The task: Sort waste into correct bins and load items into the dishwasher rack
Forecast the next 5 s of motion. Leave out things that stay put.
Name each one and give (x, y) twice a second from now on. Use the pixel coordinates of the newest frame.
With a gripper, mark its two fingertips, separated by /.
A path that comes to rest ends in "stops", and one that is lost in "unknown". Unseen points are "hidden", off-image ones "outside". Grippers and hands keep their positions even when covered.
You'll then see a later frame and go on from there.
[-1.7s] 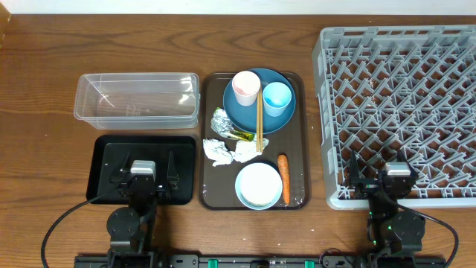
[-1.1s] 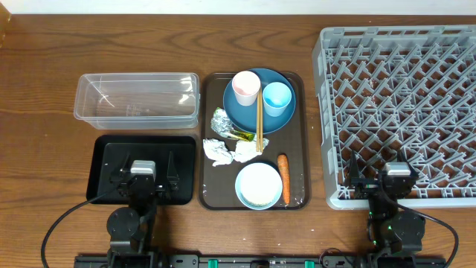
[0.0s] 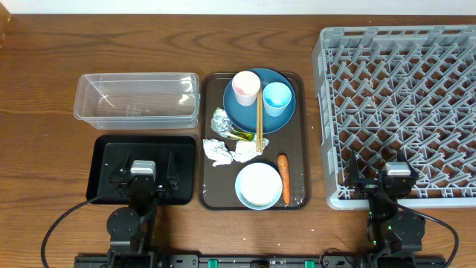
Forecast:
robot's left gripper: (133, 151)/(172, 154) (133, 151)/(172, 154) (133, 151)/(172, 154) (133, 151)/(172, 154) (132, 151)/(172, 154) (133, 151)/(172, 154) (133, 152)/(172, 154) (151, 152)/(186, 158) (139, 173)/(178, 175) (147, 159)/(185, 153) (181, 162)/(216, 157)

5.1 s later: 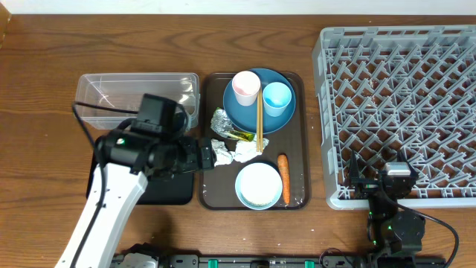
robot's left gripper: (181, 162)/(217, 157) (187, 162)/(224, 158) (186, 162)/(223, 158) (196, 167)/(231, 163) (205, 162)/(229, 156) (214, 162)/(231, 157) (222, 163)/(223, 163) (221, 160)/(222, 160) (208, 156)/(222, 153) (207, 156)/(224, 153) (212, 160)/(213, 159)

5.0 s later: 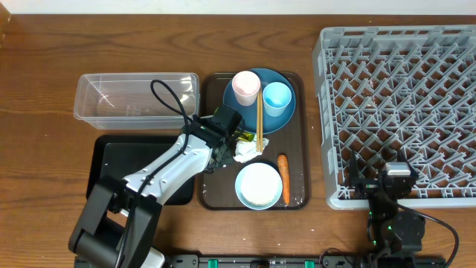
robot's left gripper: (212, 160)/(213, 159) (206, 153)/(207, 153) (168, 116)/(169, 116) (149, 96)/(152, 94) (146, 100)/(164, 91) (172, 134)/(191, 126) (178, 153)/(198, 147) (194, 160)/(214, 157) (192, 160)/(213, 157) (202, 150)/(222, 148) (211, 148)/(231, 146)

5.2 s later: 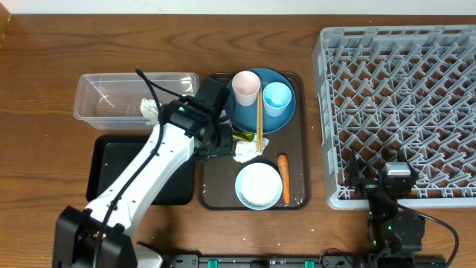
robot's left gripper: (212, 150)/(231, 148) (212, 150)/(231, 148) (214, 135)/(233, 133) (209, 142)/(229, 141) (208, 146)/(227, 144) (208, 146)/(227, 144) (208, 144)/(228, 143) (215, 130)/(234, 128) (214, 138)/(232, 134) (216, 142)/(233, 136) (217, 140)/(232, 134)

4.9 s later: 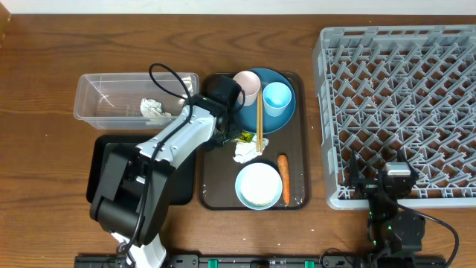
yellow and silver foil wrapper: (228, 127) (226, 130) (215, 122) (196, 112) (182, 116) (172, 124) (163, 118) (153, 103) (147, 94) (147, 93) (154, 106)
robot's left gripper: (215, 142)/(232, 134) (221, 138)/(222, 138) (207, 126)/(208, 125) (188, 124)/(189, 123) (165, 122)/(167, 121) (161, 135)/(162, 135) (161, 107)/(163, 107) (143, 99)/(145, 98) (136, 96)/(138, 95) (136, 94)/(137, 93) (124, 98)/(146, 85)

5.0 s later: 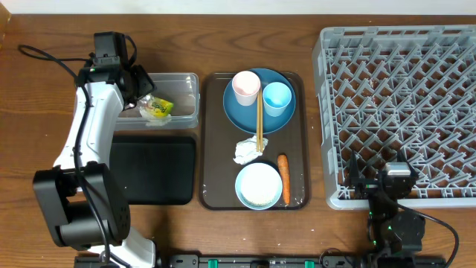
robot's left gripper: (124, 98)/(146, 85) (124, 100)/(148, 84) (137, 113)/(164, 98) (137, 113)/(164, 99) (137, 114)/(164, 99) (137, 114)/(164, 100) (137, 114)/(164, 100) (137, 114)/(164, 100) (137, 115)/(164, 100) (139, 113)/(166, 98) (172, 114)/(200, 105)

